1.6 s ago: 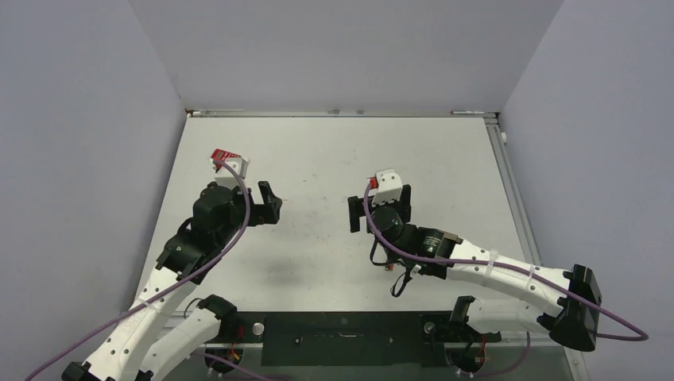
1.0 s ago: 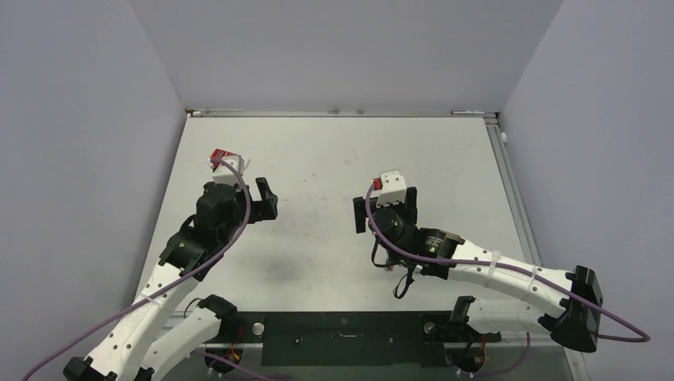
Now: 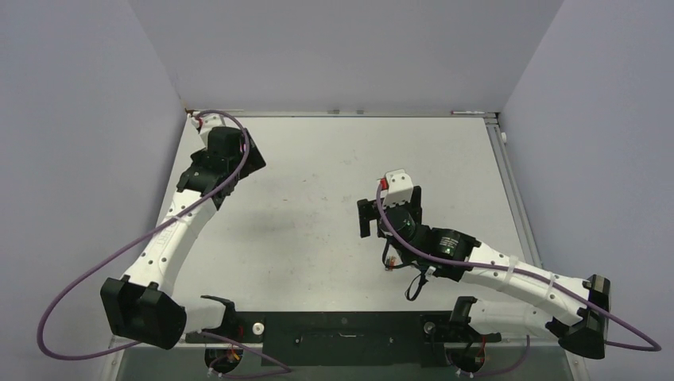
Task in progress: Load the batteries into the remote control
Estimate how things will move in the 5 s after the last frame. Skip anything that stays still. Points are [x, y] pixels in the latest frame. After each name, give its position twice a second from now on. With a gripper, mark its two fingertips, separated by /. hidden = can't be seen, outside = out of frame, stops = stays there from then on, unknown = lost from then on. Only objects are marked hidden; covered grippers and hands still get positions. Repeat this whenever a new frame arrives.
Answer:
white and red remote control: hidden hidden [230, 160] [230, 160] [230, 160] [230, 160] [230, 160] [229, 160] [228, 163] [231, 169] [239, 179]
robot's left gripper: [224, 173]/[255, 158] [219, 172]/[245, 152] [224, 165]/[247, 147] [223, 160]/[245, 142] [220, 168]/[241, 151] [220, 168]/[240, 150] [219, 169]/[238, 151] [216, 169]/[232, 154] [218, 167]/[229, 158] [223, 173]/[233, 163] [233, 185]/[242, 173]
robot's right gripper: [362, 212]/[397, 203] [364, 214]/[399, 204] [364, 217]/[398, 207] [364, 219]/[398, 209] [364, 222]/[397, 211] [362, 224]/[395, 213] [360, 225]/[393, 214] [359, 226]/[392, 215] [360, 225]/[392, 215] [355, 229]/[387, 218] [341, 231]/[372, 221]

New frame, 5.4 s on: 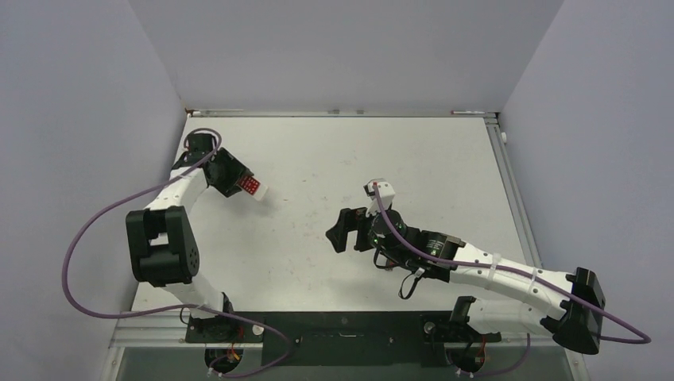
white and red remote control: [249, 185] [274, 193] [287, 210] [295, 215] [302, 218] [309, 222] [314, 226] [318, 239] [322, 245] [324, 253] [323, 253]
robot's left gripper: [242, 187]/[251, 175] [265, 190]/[276, 179] [280, 206]/[291, 196] [287, 209]/[298, 200] [292, 213]/[303, 204] [294, 218]/[309, 205] [301, 222]/[316, 208] [306, 234]/[319, 219] [307, 240]/[319, 225] [310, 250]/[317, 239] [315, 253]/[317, 247]
robot's right gripper: [327, 233]/[357, 225] [317, 235]/[345, 228] [300, 227]/[326, 221] [295, 227]/[313, 223] [298, 228]/[303, 227] [303, 232]/[309, 230] [322, 241]/[328, 236] [338, 256]/[343, 250] stops

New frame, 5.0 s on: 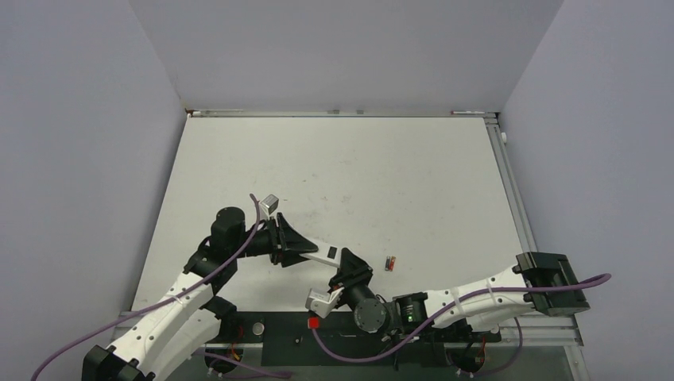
white and red remote control: [323, 253] [324, 253] [326, 250] [330, 249] [327, 247] [326, 242] [323, 235] stops
small white battery cover: hidden hidden hidden [348, 254] [345, 251] [344, 245] [342, 236] stops
robot's left gripper: [315, 254]/[317, 247] [318, 254]/[318, 250] [317, 251]/[318, 248] [317, 248]/[318, 246] [315, 246]/[316, 244] [314, 242]/[315, 240] [312, 236]/[312, 234] stops
robot's right gripper: [340, 254]/[342, 248] [341, 256]/[343, 248] [343, 262]/[349, 246] [342, 267]/[354, 244] [343, 241]/[368, 220] [351, 224]/[377, 216] [352, 228]/[371, 226] [345, 232]/[357, 231] [341, 230]/[348, 230] stops

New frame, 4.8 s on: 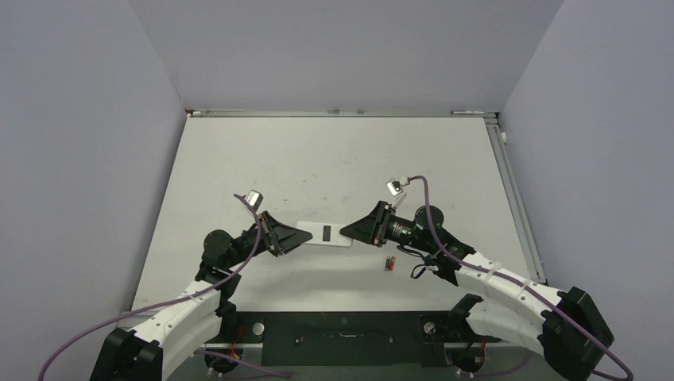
small white battery cover: [343, 235] [346, 239] [347, 239] [347, 240] [350, 241] [352, 243] [355, 244] [359, 239] [373, 223] [386, 206] [386, 207]
robot's right gripper: [341, 231]/[343, 231] [343, 235]/[345, 235] [343, 236]/[345, 236] [344, 240]/[348, 240] [346, 242]/[350, 241] [349, 243]/[353, 242] [352, 243]/[354, 242] [357, 233]/[360, 232] [376, 210]/[379, 211] [384, 200]/[388, 201] [387, 202]/[390, 204]

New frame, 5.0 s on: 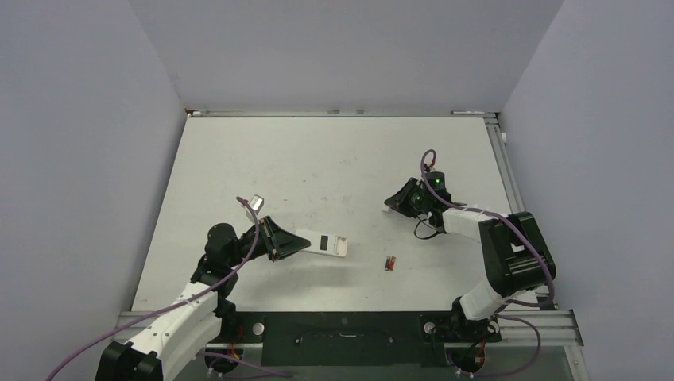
white and red remote control: [321, 243] [321, 243] [320, 245] [321, 248] [322, 249] [322, 251] [321, 252] [322, 254] [323, 256] stops
robot's left gripper: [309, 242]/[309, 241] [309, 243]/[309, 241] [308, 244]/[309, 243] [309, 247]/[310, 245] [311, 248]/[312, 246] [311, 250]/[312, 248] [311, 252]/[313, 249] [313, 253]/[315, 250] [313, 253]/[315, 250] [313, 267]/[320, 258] [316, 269]/[326, 258]
robot's right gripper: [387, 202]/[389, 204] [384, 199]/[389, 203] [383, 195]/[394, 203] [397, 196]/[411, 204] [391, 218]/[406, 222] [387, 235]/[401, 238] [389, 251]/[402, 253] [392, 258]/[401, 260] [391, 262]/[400, 263] stops

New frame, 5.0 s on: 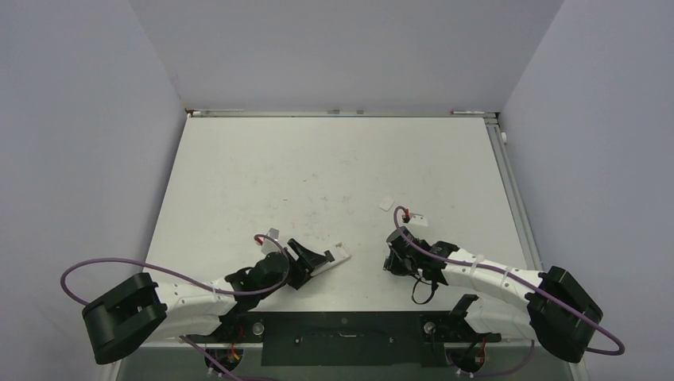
robot's left gripper: [316, 270]/[327, 258] [321, 272]/[334, 259] [322, 276]/[335, 262] [320, 282]/[334, 270] [313, 286]/[328, 276] [312, 273]/[322, 271] [302, 259]/[304, 259] [308, 264]/[309, 263] [317, 267]/[318, 267] [321, 270]/[322, 270] [311, 262]/[316, 261]
robot's right gripper: [389, 264]/[396, 265] [390, 265]/[396, 265] [390, 266]/[394, 267] [394, 270]/[398, 271] [393, 260]/[398, 260] [387, 253]/[391, 252] [384, 248]/[388, 247] [382, 251]/[387, 250] [375, 256]/[378, 254] [362, 251]/[365, 248] [347, 246]/[349, 242]

